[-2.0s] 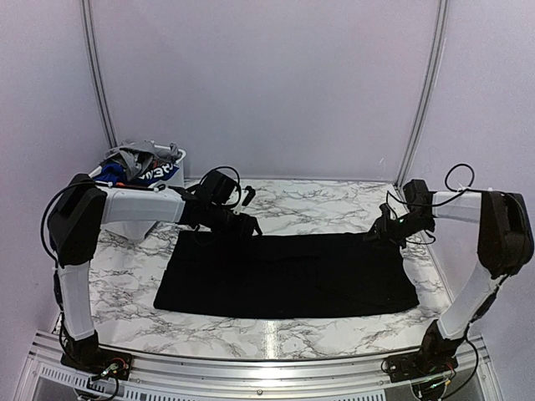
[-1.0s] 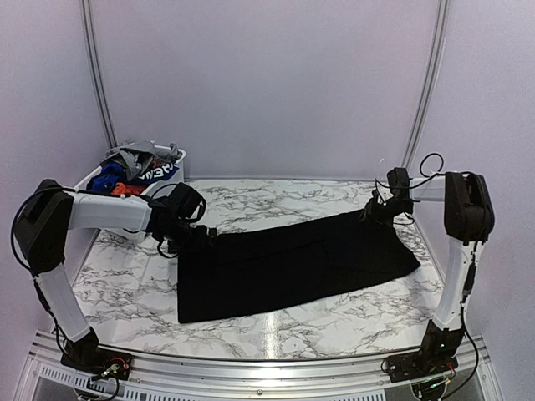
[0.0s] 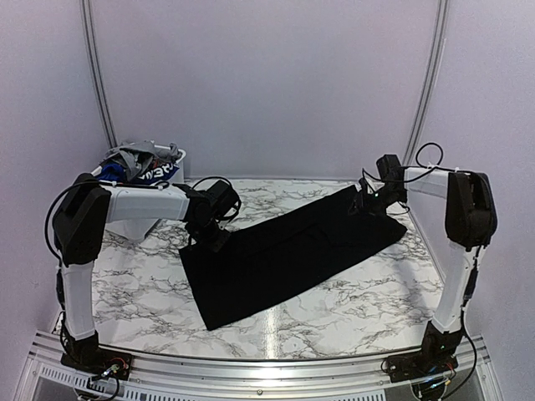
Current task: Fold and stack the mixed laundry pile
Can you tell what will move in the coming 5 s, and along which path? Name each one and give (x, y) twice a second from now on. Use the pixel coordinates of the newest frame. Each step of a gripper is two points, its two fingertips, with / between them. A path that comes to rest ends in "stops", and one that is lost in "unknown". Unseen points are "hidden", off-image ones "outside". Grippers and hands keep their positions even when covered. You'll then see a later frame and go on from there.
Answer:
black garment: (284, 256) (281, 261) (277, 281) (273, 277) (270, 274) (270, 274) (272, 268) (274, 261) stops
robot's left gripper: (213, 243)/(217, 246) (203, 289)/(205, 291) (211, 280)/(218, 284) (197, 259)/(207, 263) (212, 252)/(224, 256) (236, 250)/(247, 254) (238, 247)/(247, 248) (216, 250)/(232, 250) (191, 310)/(210, 309) (200, 316)/(216, 314) (208, 324)/(222, 321)
robot's right gripper: (347, 214)/(358, 218) (351, 220)/(361, 224) (348, 236)/(355, 238) (317, 207)/(322, 207) (300, 195)/(310, 196) (292, 237)/(301, 239) (291, 228)/(298, 230) (308, 218)/(318, 221) (327, 295)/(338, 298) (336, 311)/(348, 315) (326, 318)/(337, 320)

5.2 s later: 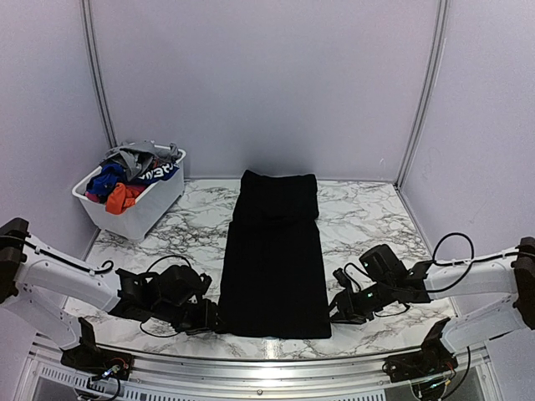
black garment: (274, 261) (274, 261) (274, 261) (275, 266) (275, 281) (274, 270) (274, 255) (273, 246) (273, 241) stops
robot's left gripper: (216, 328)/(228, 326) (222, 331)/(231, 329) (214, 328)/(227, 325) (216, 329)/(216, 329) (213, 358)/(213, 358) (222, 335)/(222, 335) (236, 283)/(236, 283) (237, 254)/(237, 254) (235, 248)/(235, 248) (237, 243)/(237, 243) (234, 236)/(234, 236)
robot's right gripper: (322, 318)/(332, 321) (320, 323)/(328, 325) (321, 327)/(328, 330) (328, 331)/(328, 331) (340, 355)/(340, 355) (332, 331)/(332, 331) (320, 274)/(320, 274) (318, 248)/(319, 248) (315, 239)/(315, 239) (314, 235)/(314, 235) (315, 232)/(315, 232)

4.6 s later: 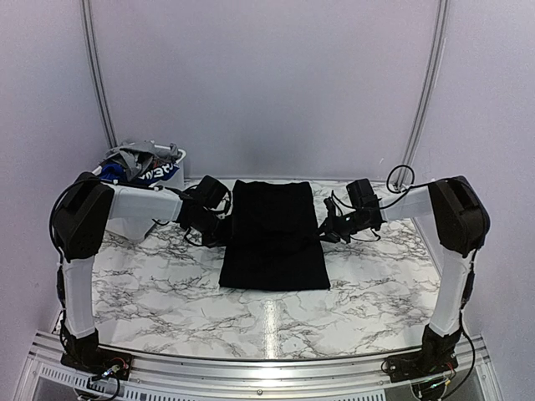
robot's left gripper: (236, 242)/(236, 242) (234, 234)/(234, 234) (219, 228)/(240, 223) (242, 210)/(260, 220) (271, 229)/(279, 247) (270, 233)/(272, 238) (268, 218)/(276, 230) (274, 231)/(280, 245) (275, 236)/(277, 242) (265, 222)/(271, 229) (228, 201)/(249, 209)
robot's right gripper: (314, 236)/(314, 236) (315, 232)/(316, 232) (315, 219)/(324, 224) (313, 238)/(320, 242) (313, 252)/(319, 256) (311, 262)/(318, 266) (313, 267)/(319, 270) (313, 267)/(319, 270) (313, 267)/(319, 270) (313, 267)/(319, 271) (314, 256)/(320, 259)

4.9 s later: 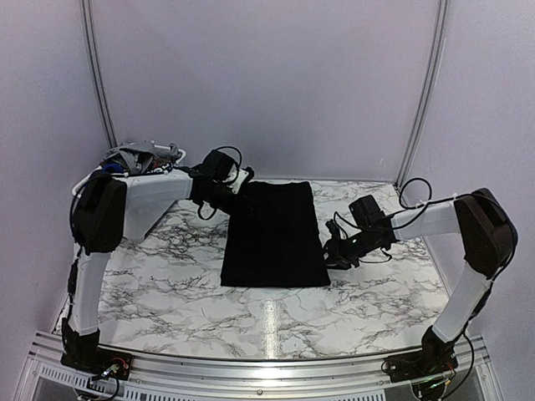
robot's left gripper: (234, 204)/(255, 214) (228, 213)/(243, 216) (230, 225)/(242, 228) (228, 222)/(228, 222) (223, 226)/(232, 226) (226, 219)/(234, 219) (235, 223)/(242, 223) (239, 227)/(240, 227) (232, 224)/(232, 224) (213, 216)/(237, 217) (201, 215)/(224, 211)
robot's right gripper: (314, 263)/(321, 266) (307, 223)/(315, 224) (305, 224)/(314, 225) (311, 228)/(317, 229) (315, 227)/(320, 228) (314, 227)/(320, 228) (314, 227)/(320, 228) (314, 227)/(320, 228) (315, 227)/(320, 228) (313, 222)/(321, 224) (328, 223)/(338, 227)

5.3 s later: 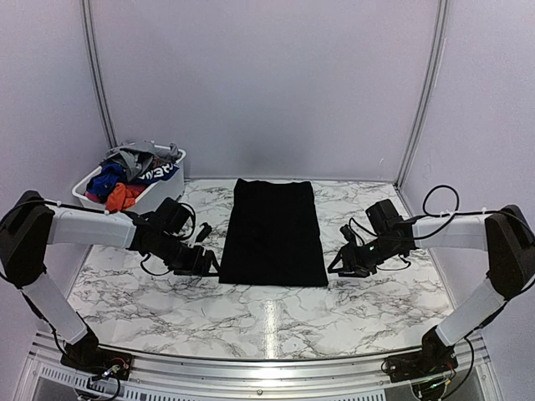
black garment: (273, 236) (273, 236) (273, 236) (273, 236) (273, 236) (274, 254) (274, 260) (273, 246) (271, 259) (269, 275) (270, 268)
robot's left gripper: (201, 272)/(220, 272) (212, 275)/(224, 275) (212, 276)/(221, 277) (219, 284)/(227, 285) (226, 285)/(226, 285) (220, 315)/(220, 315) (228, 292)/(228, 292) (229, 245)/(229, 245) (231, 266)/(231, 266) (216, 279)/(216, 279) (222, 248)/(222, 248)
robot's right gripper: (328, 270)/(338, 273) (322, 277)/(330, 280) (322, 277)/(327, 278) (321, 277)/(327, 279) (322, 279)/(322, 279) (325, 311)/(325, 311) (326, 291)/(326, 291) (315, 247)/(315, 247) (307, 255)/(307, 255) (320, 284)/(320, 284) (323, 258)/(323, 258)

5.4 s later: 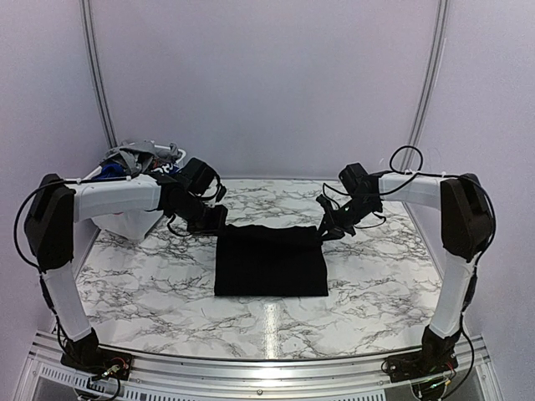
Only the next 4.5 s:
black garment: (271, 261) (277, 255) (281, 252) (279, 259) (269, 281) (266, 287) stops
robot's left gripper: (226, 233)/(226, 233) (230, 233)/(230, 233) (237, 235)/(237, 235) (222, 257)/(222, 257) (217, 264)/(218, 264) (215, 252)/(229, 251) (208, 254)/(222, 254) (212, 258)/(223, 257) (214, 257)/(223, 257) (217, 257)/(221, 256)
robot's right gripper: (316, 239)/(316, 239) (319, 231)/(319, 231) (322, 226)/(322, 226) (315, 263)/(315, 263) (326, 261)/(335, 264) (326, 261)/(338, 258) (317, 265)/(326, 262) (312, 254)/(317, 252) (310, 260)/(317, 258) (309, 259)/(317, 256)

